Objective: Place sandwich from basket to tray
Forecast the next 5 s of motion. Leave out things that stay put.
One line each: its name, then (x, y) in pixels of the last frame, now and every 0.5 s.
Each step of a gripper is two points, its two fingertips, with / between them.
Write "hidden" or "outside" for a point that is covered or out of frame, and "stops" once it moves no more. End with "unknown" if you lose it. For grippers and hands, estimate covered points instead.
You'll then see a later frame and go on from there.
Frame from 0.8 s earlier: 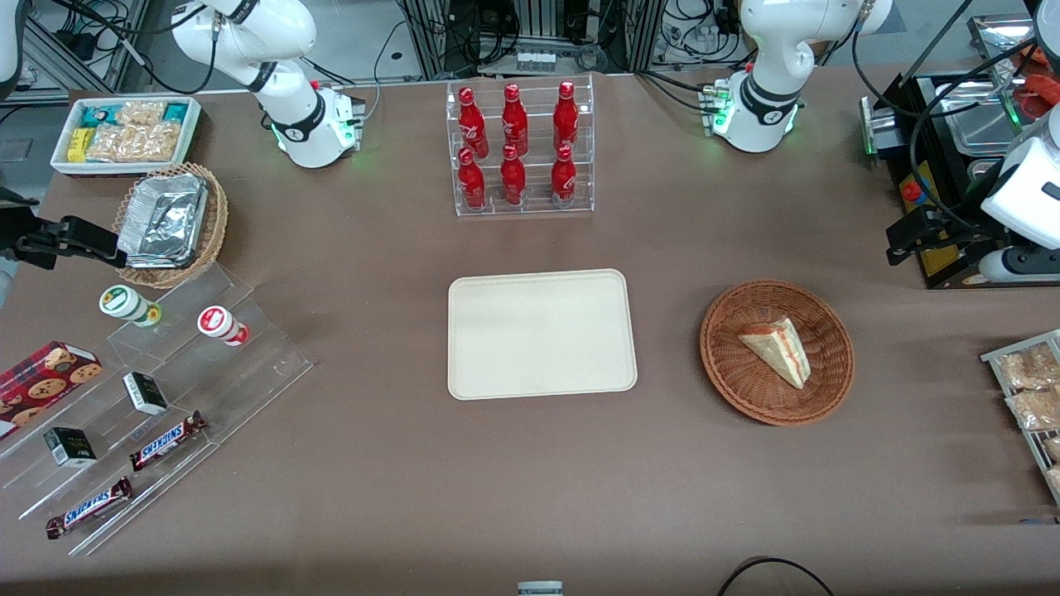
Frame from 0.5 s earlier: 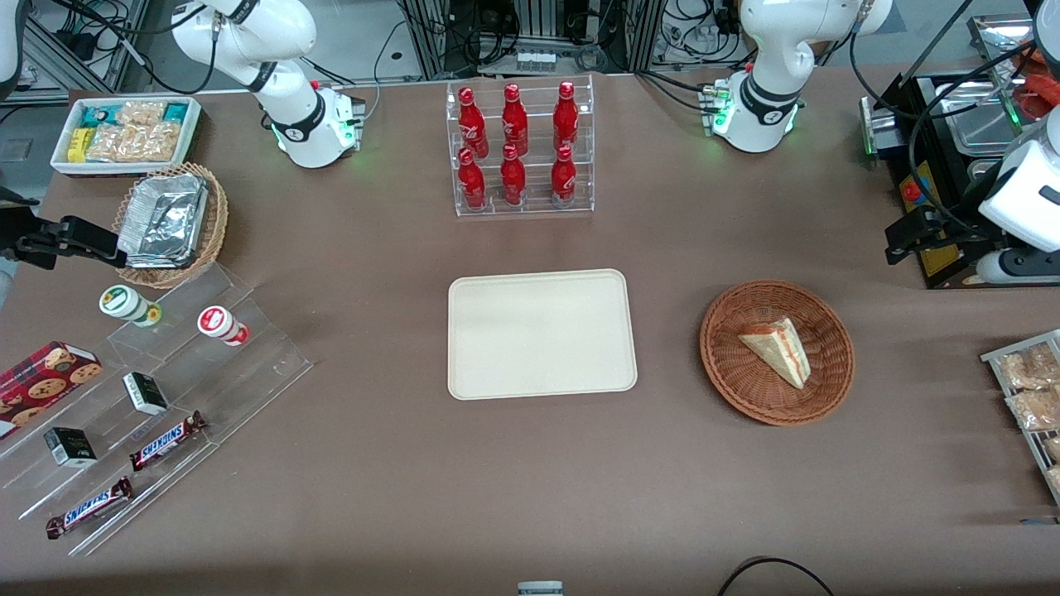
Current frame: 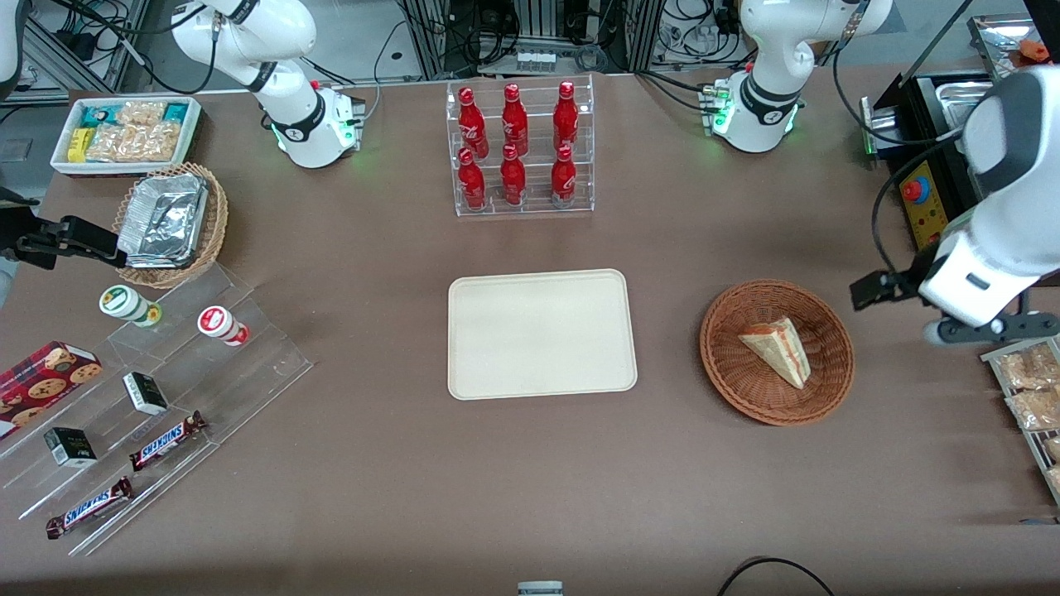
triangular sandwich: (778, 351) (778, 351) (778, 351) (778, 351) (778, 351) (788, 352) (803, 352) (726, 339) (618, 331) (544, 334) (540, 333)
gripper: (858, 303)/(921, 298) (819, 354)/(858, 327) (779, 345)/(813, 317) (771, 343)/(804, 315) (764, 348)/(794, 321) (768, 349)/(780, 337) (802, 345)/(810, 339) (717, 319)/(726, 315) (607, 305)/(616, 304) (541, 314)/(549, 314) (537, 317)/(546, 317)

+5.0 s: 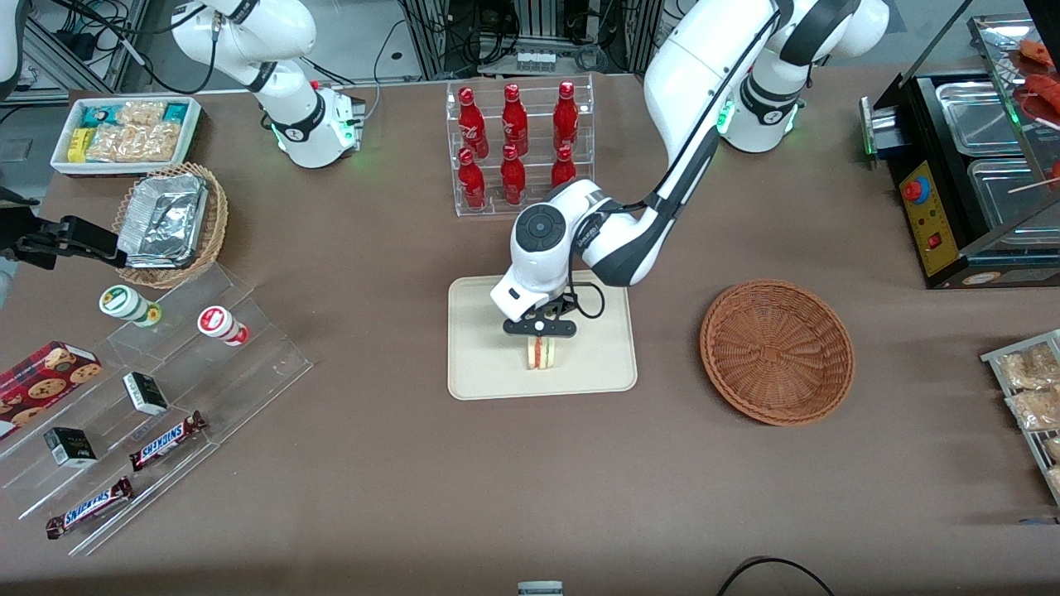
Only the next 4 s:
gripper: (538, 317)/(546, 317) (530, 317)/(552, 318) (524, 323)/(572, 318) (636, 302)/(691, 280) (755, 276)/(816, 258) (849, 258)/(915, 247) (861, 255)/(932, 250) (870, 260)/(941, 257) unknown

